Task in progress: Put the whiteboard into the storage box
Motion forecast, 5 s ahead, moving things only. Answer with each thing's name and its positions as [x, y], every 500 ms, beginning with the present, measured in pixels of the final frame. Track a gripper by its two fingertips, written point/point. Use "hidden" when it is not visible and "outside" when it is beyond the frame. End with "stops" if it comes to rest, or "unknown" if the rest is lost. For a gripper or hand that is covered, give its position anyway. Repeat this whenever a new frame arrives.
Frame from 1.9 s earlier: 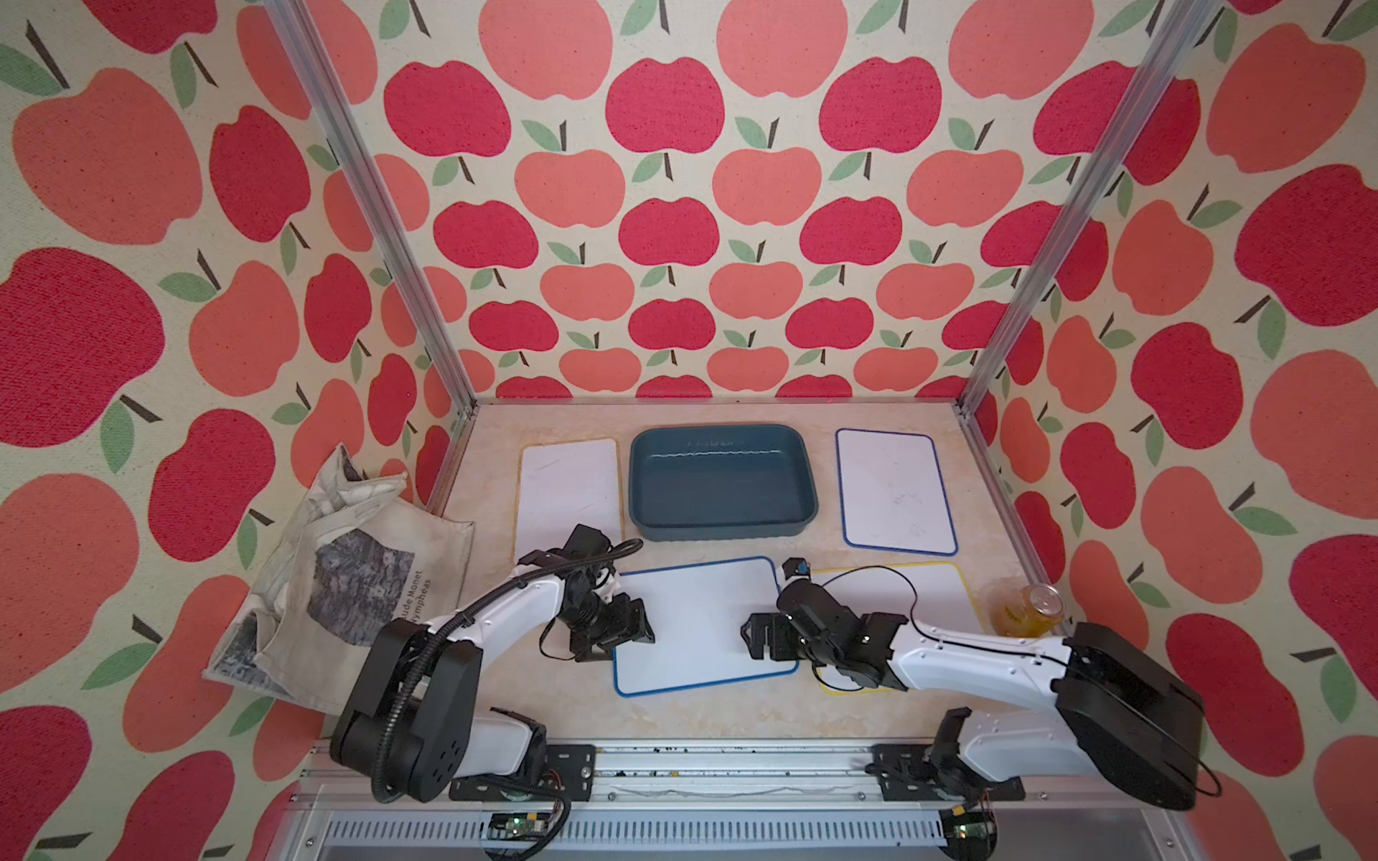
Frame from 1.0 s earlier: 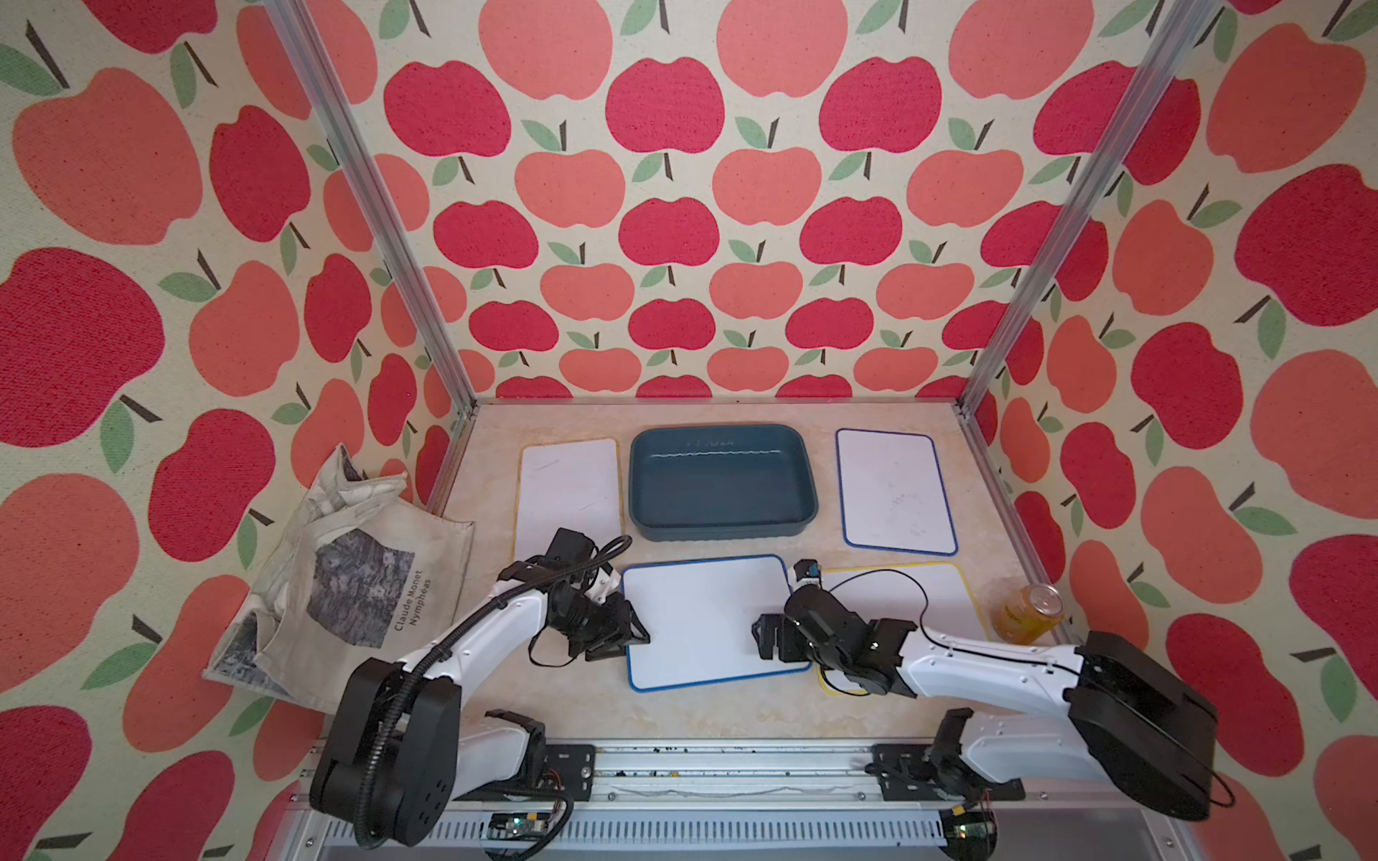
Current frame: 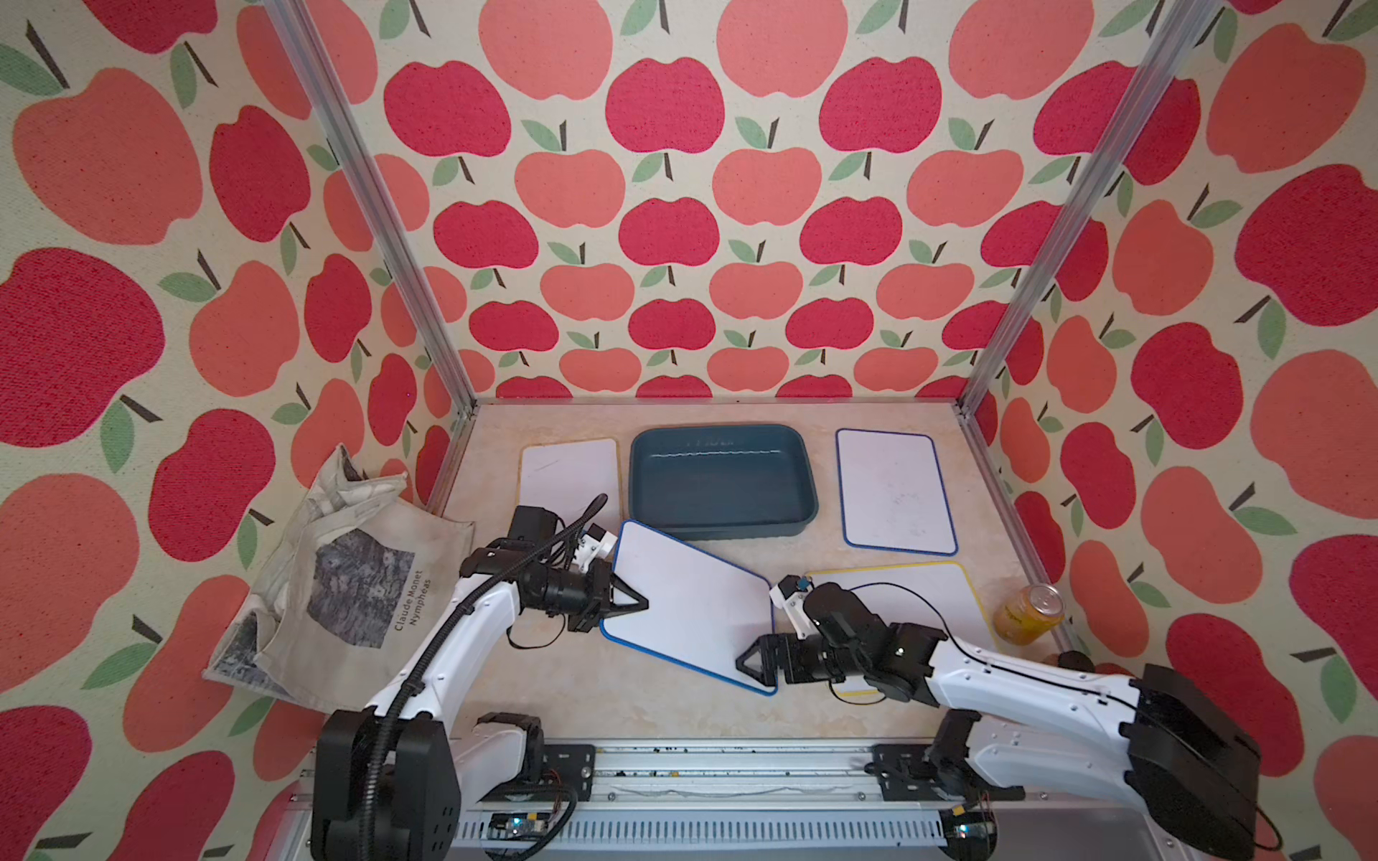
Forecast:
blue-framed whiteboard: [691, 605] [680, 554] [678, 497] [706, 461] [716, 463] [721, 472] [725, 482] [730, 492] stops
yellow-framed whiteboard: [900, 626] [900, 626] [900, 626] [900, 626] [900, 626] [900, 626] [900, 626] [900, 626] [900, 626] [834, 624] [783, 630]
robot's left gripper: [644, 605]/[646, 603] [631, 573]/[632, 573] [632, 508]/[633, 507] [667, 460]/[668, 459] [683, 458]/[683, 458] [675, 477]/[687, 468] [666, 500]/[685, 491] [653, 493]/[678, 487] [626, 497]/[654, 490] [584, 575]/[613, 563] [580, 613]/[608, 599]
robot's right gripper: [738, 661]/[774, 658] [758, 620]/[796, 619] [782, 596]/[825, 595] [795, 597]/[841, 598] [790, 601]/[837, 602] [785, 600]/[832, 601] [789, 614]/[836, 615] [793, 636]/[841, 639] [776, 644]/[823, 645] [702, 641]/[746, 635] [635, 648]/[678, 634]

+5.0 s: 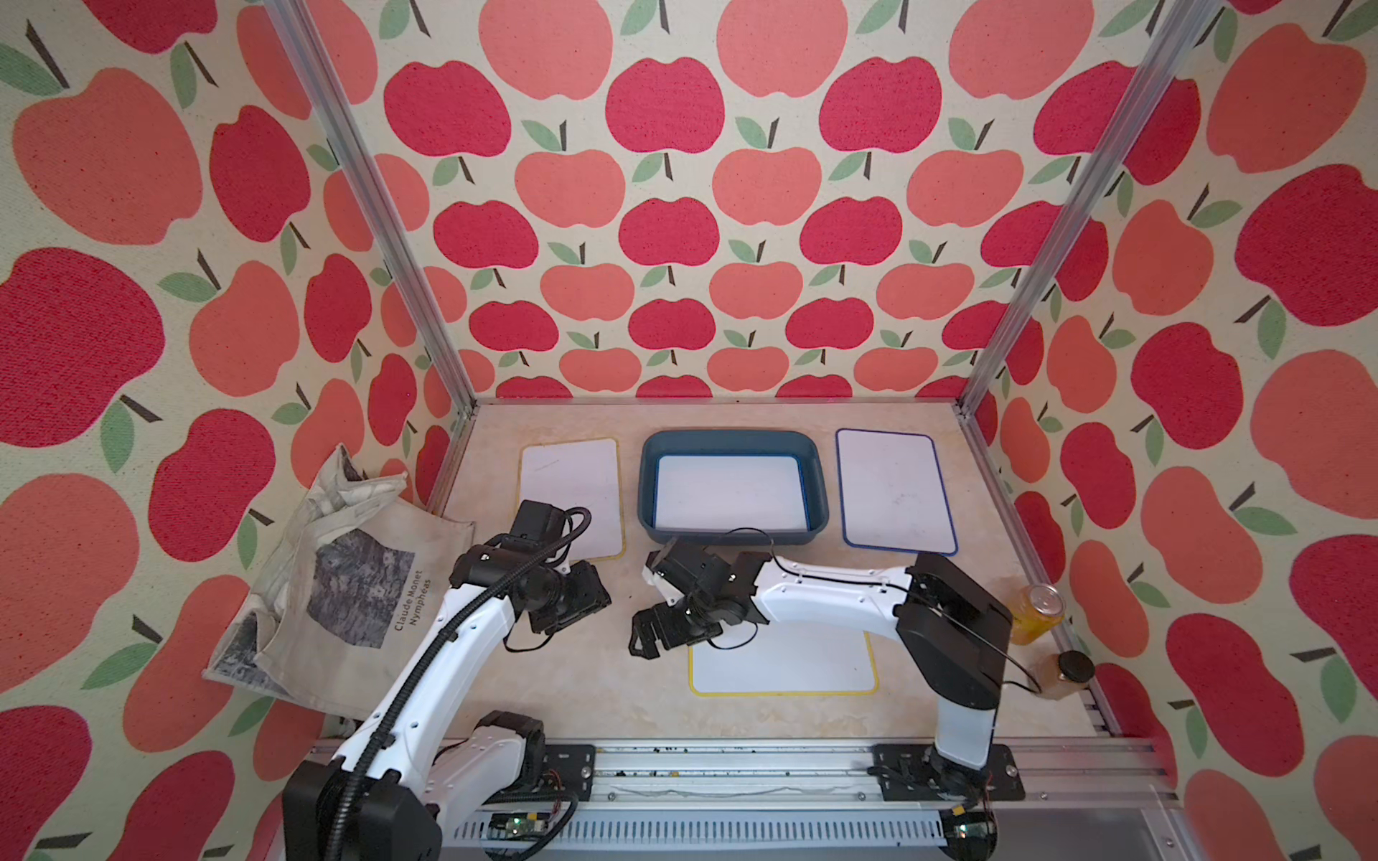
yellow-framed whiteboard: [779, 631] [779, 631] [779, 631] [758, 625] [741, 626] stops
robot's left gripper: [580, 614]/[608, 600] [609, 625]/[638, 613] [647, 637]/[676, 628] [662, 640]/[692, 631] [648, 639]/[680, 633] [621, 640]/[657, 636] [641, 648]/[676, 648] [649, 662]/[680, 647] [655, 673]/[680, 650] [646, 651]/[660, 643] [651, 642]/[655, 640]
robot's right gripper: [633, 646]/[676, 633] [765, 625]/[815, 617] [830, 633]/[881, 644] [808, 616]/[850, 630] [781, 630]/[822, 639] [785, 635]/[828, 645] [772, 635]/[815, 641] [769, 613]/[812, 620] [774, 619]/[817, 627] [775, 633]/[818, 641] [783, 636]/[824, 645]

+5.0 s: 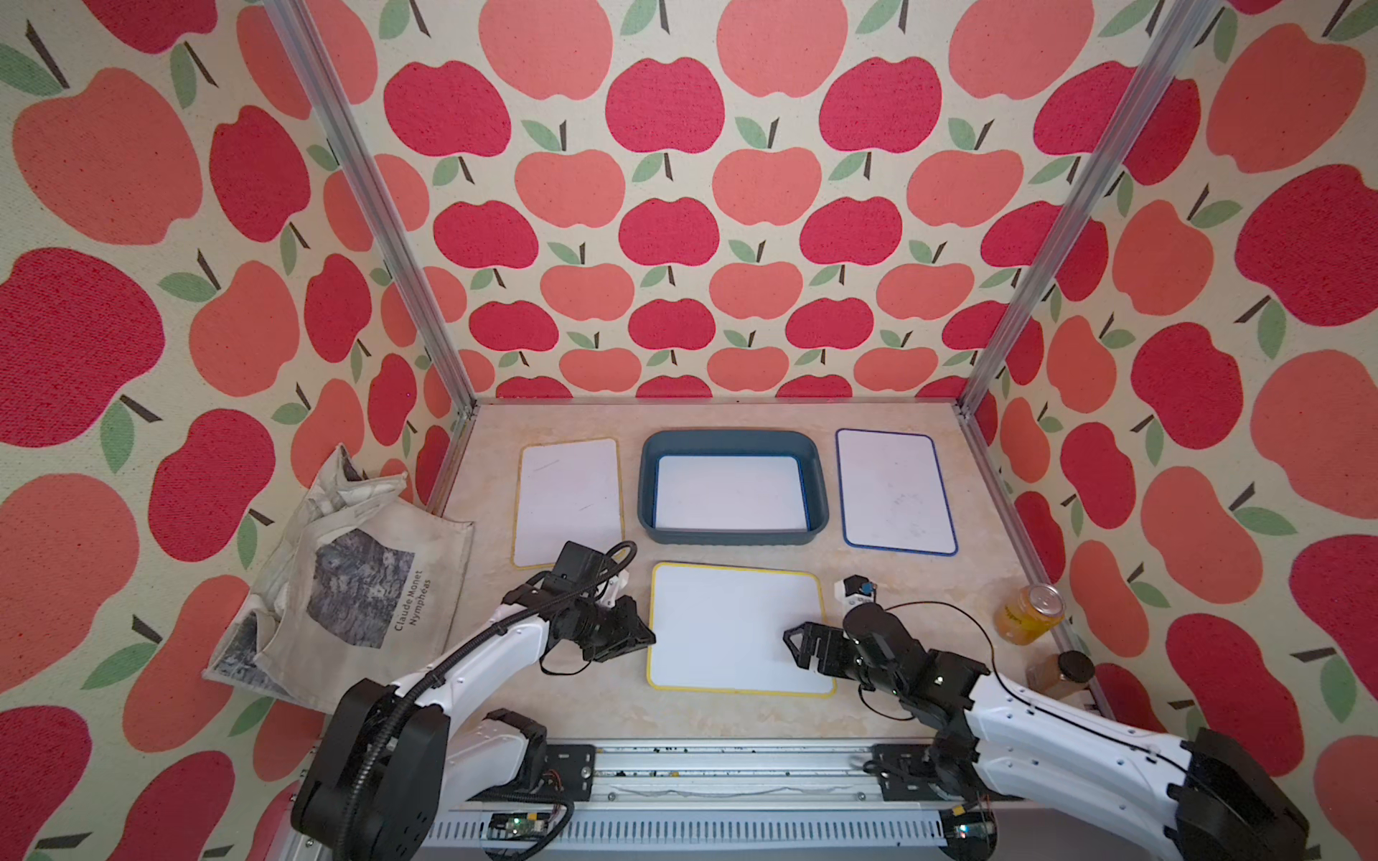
yellow-framed whiteboard: [738, 626] [747, 622] [739, 622] [733, 620] [729, 615] [722, 562] [716, 497] [712, 448] [719, 462] [730, 469] [733, 476]
robot's left gripper: [651, 642]/[655, 640] [663, 632]/[664, 631] [680, 631]/[684, 629] [679, 623]/[682, 621] [669, 615]/[670, 614] [661, 580]/[663, 580] [649, 494]/[650, 493] [661, 447]/[662, 446] [669, 453]/[670, 452] [677, 462]/[678, 461] [684, 481]/[689, 476]
robot's right gripper: [783, 636]/[824, 645] [790, 636]/[829, 646] [780, 648]/[816, 655] [781, 650]/[816, 659] [792, 650]/[827, 662] [803, 623]/[843, 629] [816, 586]/[865, 589] [829, 559]/[881, 565] stops

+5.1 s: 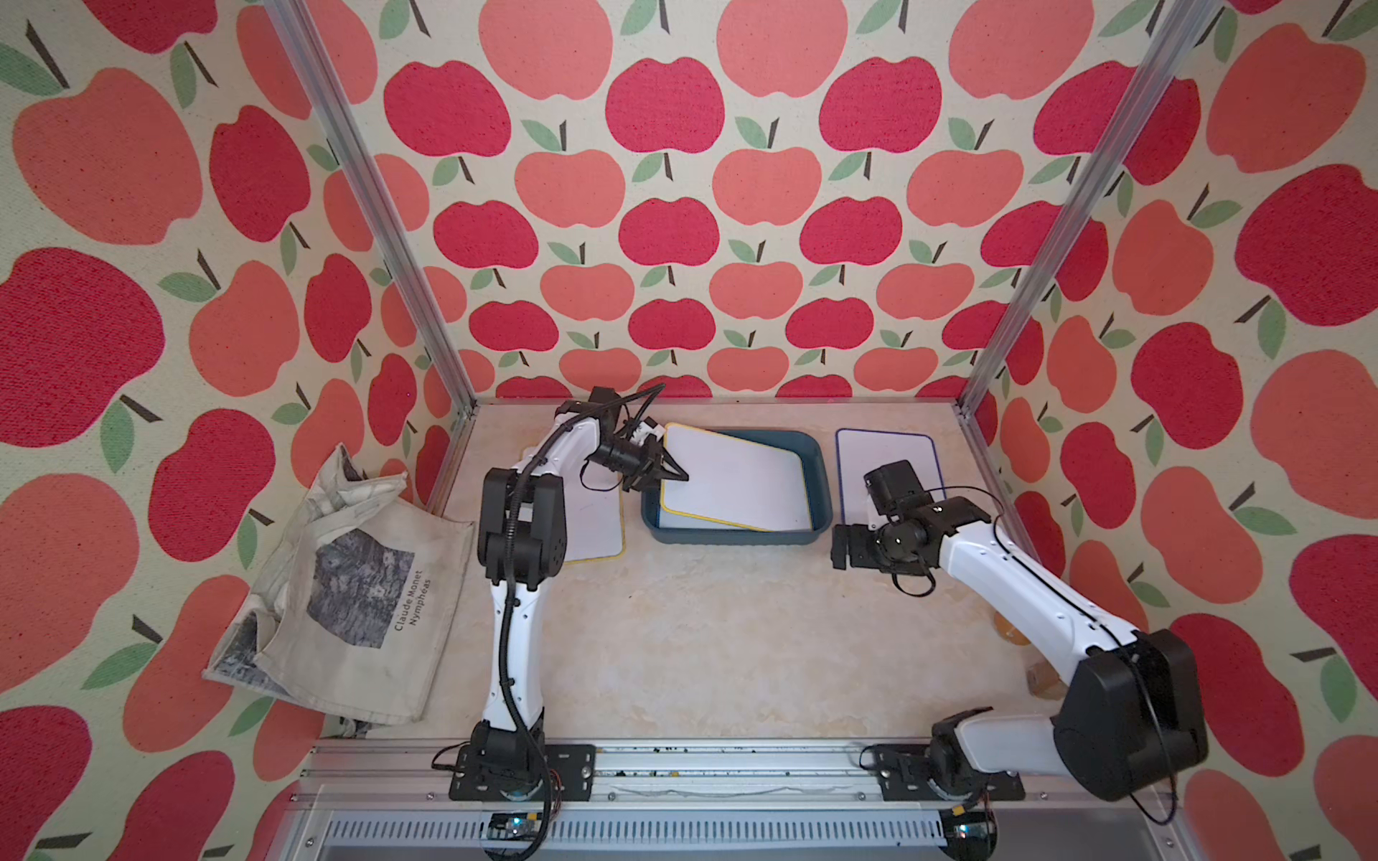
blue-framed whiteboard: [893, 491] [893, 491] [893, 491] [893, 491] [893, 491] [893, 491] [893, 493] [882, 524] [871, 556] [859, 588] [834, 602]
robot's left gripper: [682, 484]/[688, 477] [663, 492]/[676, 483] [656, 488]/[672, 479] [647, 477]/[668, 469] [624, 525]/[647, 517] [614, 558]/[637, 548] [611, 556]/[634, 545] [600, 561]/[623, 550] [593, 580]/[616, 568] [593, 603]/[615, 591] [599, 631]/[621, 619]
robot's right gripper: [834, 552]/[886, 558] [835, 552]/[887, 559] [833, 557]/[885, 564] [839, 541]/[889, 551] [846, 527]/[892, 539] [843, 518]/[886, 531] [837, 527]/[880, 540] [807, 561]/[850, 569] [788, 597]/[831, 605] [765, 632]/[808, 636] [715, 632]/[760, 628]

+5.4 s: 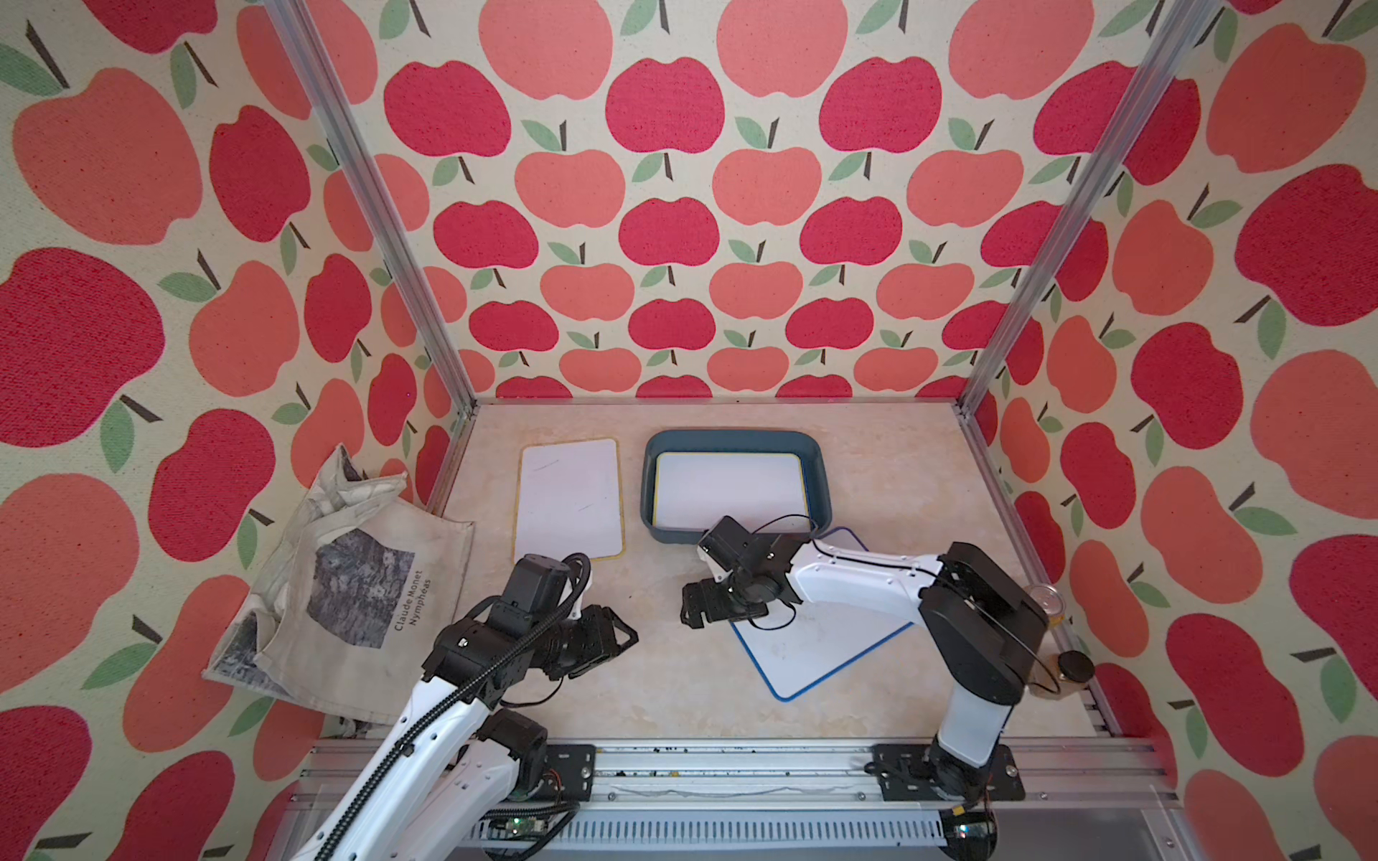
blue-framed whiteboard: [814, 613] [814, 613] [814, 613] [805, 618] [795, 622] [772, 623] [754, 626] [751, 626] [749, 626] [756, 619] [758, 613]
robot's left gripper: [613, 648]/[635, 637] [627, 662]/[651, 650] [650, 659]/[676, 648] [674, 650]/[699, 638] [692, 637]/[716, 625] [672, 623]/[697, 611] [630, 632]/[657, 621] [658, 638]/[689, 632] [664, 639]/[695, 632] [668, 638]/[694, 627] [677, 635]/[700, 625]
robot's right gripper: [683, 615]/[726, 609] [754, 568]/[802, 564] [859, 551]/[908, 564] [852, 559]/[897, 574] [835, 576]/[875, 594] [808, 609]/[848, 621] [804, 631]/[845, 646] [798, 633]/[841, 646] [792, 636]/[837, 648] [789, 632]/[836, 643] [795, 614]/[841, 625]

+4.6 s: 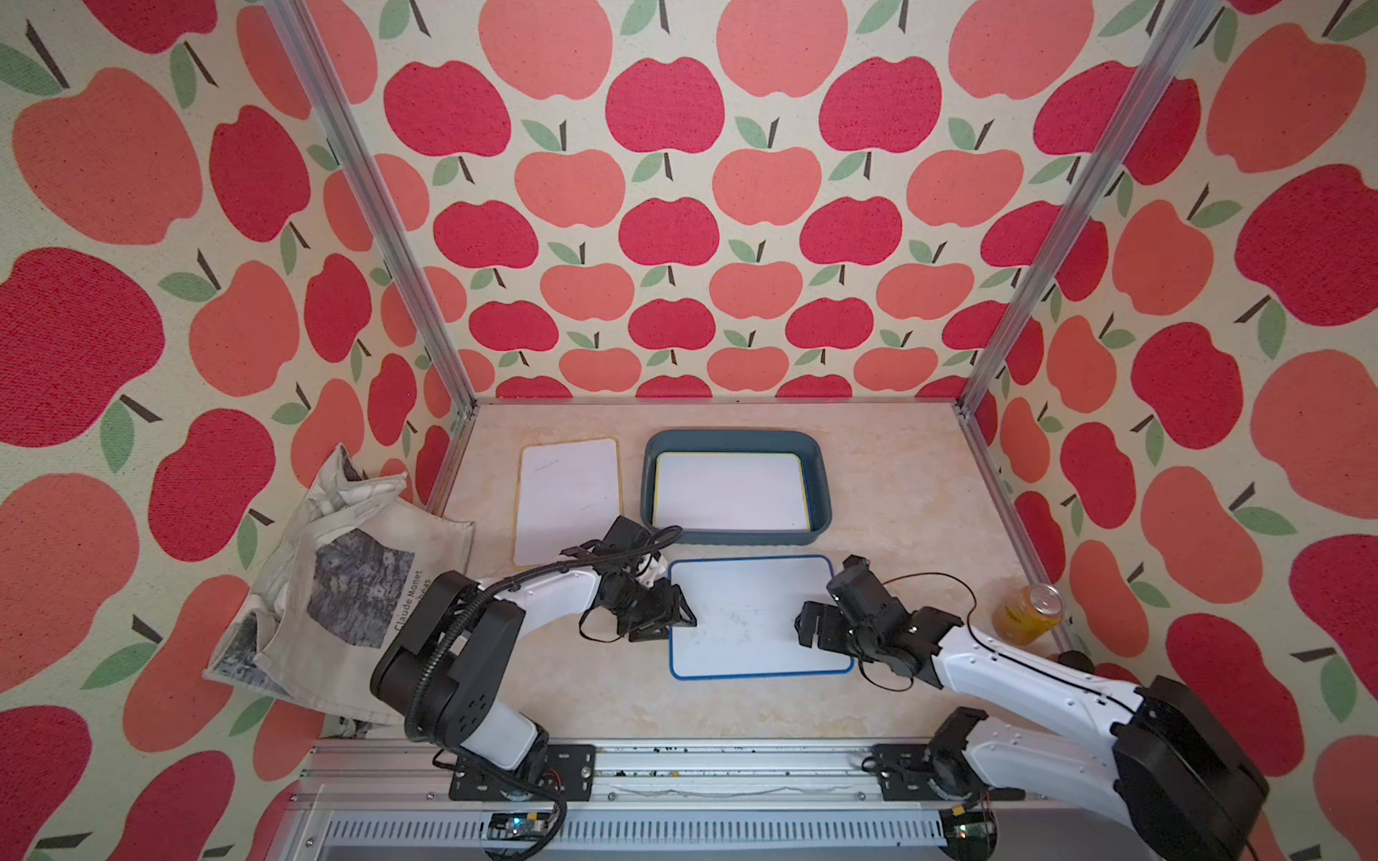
blue-framed whiteboard: [758, 618] [756, 616] [743, 626] [731, 632] [726, 631] [726, 631] [733, 622] [748, 620] [752, 617] [743, 601] [736, 609]
robot's left gripper: [673, 636]/[698, 625] [676, 635]/[700, 625] [651, 646]/[680, 636] [624, 634]/[658, 628] [640, 629]/[678, 626] [643, 630]/[678, 625] [652, 624]/[680, 614] [666, 634]/[689, 621] [672, 640]/[685, 632] [698, 607]/[703, 604] [688, 615]/[696, 610]
robot's right gripper: [792, 623]/[839, 634] [795, 613]/[841, 624] [782, 649]/[827, 656] [780, 646]/[821, 656] [775, 643]/[814, 653] [771, 645]/[812, 654] [776, 625]/[817, 635] [788, 619]/[831, 628] [794, 619]/[838, 629] [780, 636]/[820, 644] [776, 652]/[812, 660]

